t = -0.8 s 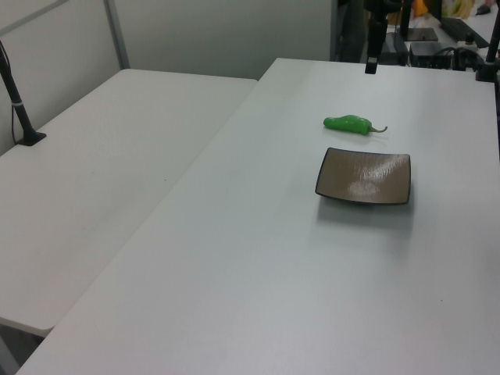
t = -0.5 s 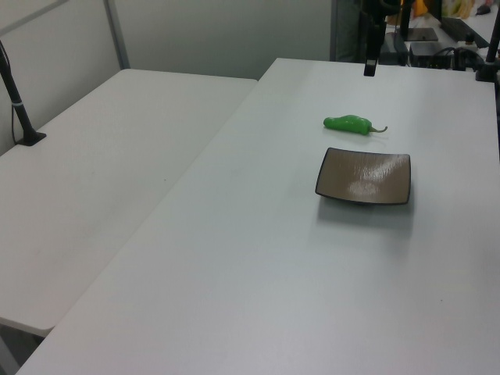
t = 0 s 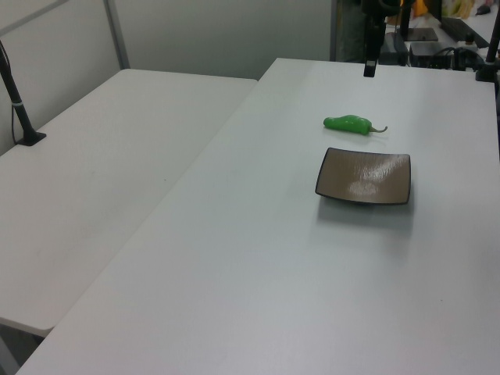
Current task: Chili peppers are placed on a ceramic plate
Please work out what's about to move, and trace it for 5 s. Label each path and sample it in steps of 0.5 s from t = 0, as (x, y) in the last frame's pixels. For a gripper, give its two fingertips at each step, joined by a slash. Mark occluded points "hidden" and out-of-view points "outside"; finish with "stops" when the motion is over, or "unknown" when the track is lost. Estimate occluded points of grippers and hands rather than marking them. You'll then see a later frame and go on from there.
green chili pepper: (351, 124) (351, 124) (351, 124) (351, 124) (351, 124) (351, 124) (351, 124) (351, 124) (351, 122) (354, 113) (360, 107)
gripper: (371, 63)/(369, 76) (368, 67)/(370, 81) (365, 60)/(366, 73) (368, 45)/(362, 58) (367, 62)/(359, 75) (364, 85)/(355, 99) (363, 109)/(355, 123) (359, 122)/(354, 130) (358, 123)/(355, 129) (362, 110)/(359, 117) (367, 106)/(367, 112)

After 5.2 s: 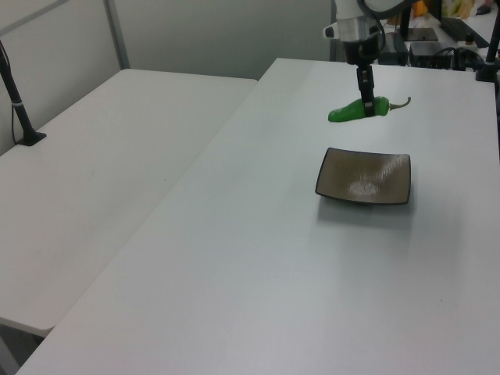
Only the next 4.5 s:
green chili pepper: (362, 109) (374, 141) (371, 164) (362, 167) (359, 171) (359, 175) stops
gripper: (370, 109)/(370, 115) (381, 141)/(383, 147) (377, 163)/(379, 170) (369, 167)/(369, 175) (366, 170)/(365, 178) (365, 157)/(363, 175) (361, 119)/(357, 135) (367, 73)/(363, 87) (374, 59)/(369, 74) (367, 62)/(362, 76)

